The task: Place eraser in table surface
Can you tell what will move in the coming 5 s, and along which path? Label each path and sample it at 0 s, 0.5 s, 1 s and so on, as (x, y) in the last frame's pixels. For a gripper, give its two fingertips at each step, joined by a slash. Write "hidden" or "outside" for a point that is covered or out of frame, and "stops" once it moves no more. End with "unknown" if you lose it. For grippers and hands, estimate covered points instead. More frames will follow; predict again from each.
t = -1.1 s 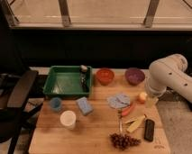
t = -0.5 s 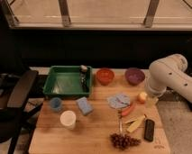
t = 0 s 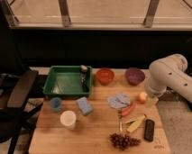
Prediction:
black rectangular eraser: (149, 130) (149, 130) (149, 130) (149, 130) (149, 130) (149, 130) (149, 130) (149, 130) (149, 130) (149, 130) (151, 125)
robot's right gripper: (147, 108)/(143, 90) (147, 108)/(143, 90) (148, 108)/(143, 90) (158, 120)/(146, 102) (165, 123)/(150, 108) (162, 126)/(148, 111) (163, 128)/(147, 114) (164, 136)/(146, 124) (162, 138)/(144, 127) (159, 140)/(142, 129) (154, 140)/(142, 132)

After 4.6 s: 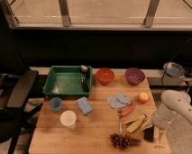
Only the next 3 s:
black rectangular eraser: (149, 130) (152, 123) (154, 116) (156, 110) (157, 106) (158, 114) (159, 123)
robot's right gripper: (158, 140)/(141, 130) (153, 139)/(143, 133) (153, 131)/(147, 127) (156, 116)/(150, 111) (156, 112)/(150, 107) (158, 121)/(153, 115) (157, 133)/(149, 123)

